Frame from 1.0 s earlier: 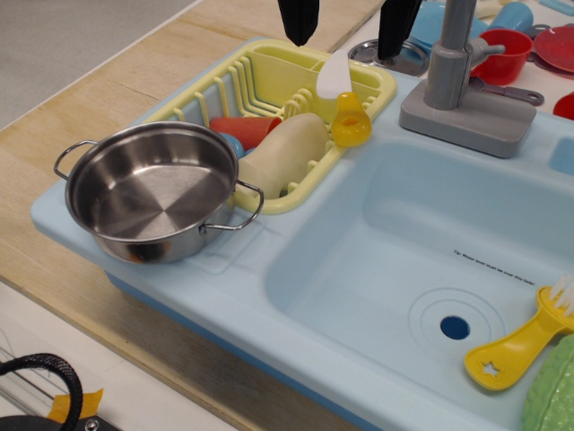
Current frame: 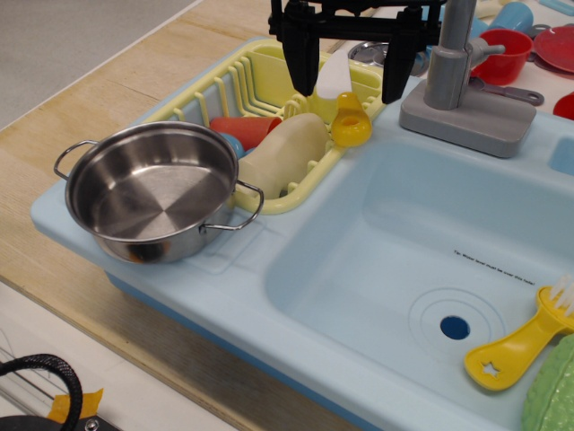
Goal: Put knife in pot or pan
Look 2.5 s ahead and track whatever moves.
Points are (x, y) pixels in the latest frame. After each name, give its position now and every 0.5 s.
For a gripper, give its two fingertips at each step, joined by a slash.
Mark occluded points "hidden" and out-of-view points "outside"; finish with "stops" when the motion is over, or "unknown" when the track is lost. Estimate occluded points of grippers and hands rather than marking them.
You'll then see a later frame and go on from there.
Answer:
yellow-handled toy knife: (343, 101) (342, 104) (340, 108) (309, 99) (218, 87) (157, 116)
black robot gripper: (306, 96)/(388, 103) (308, 114)/(376, 122) (310, 133)/(364, 140) (278, 128)/(329, 139) (182, 115)/(240, 127) (117, 145)/(181, 159)

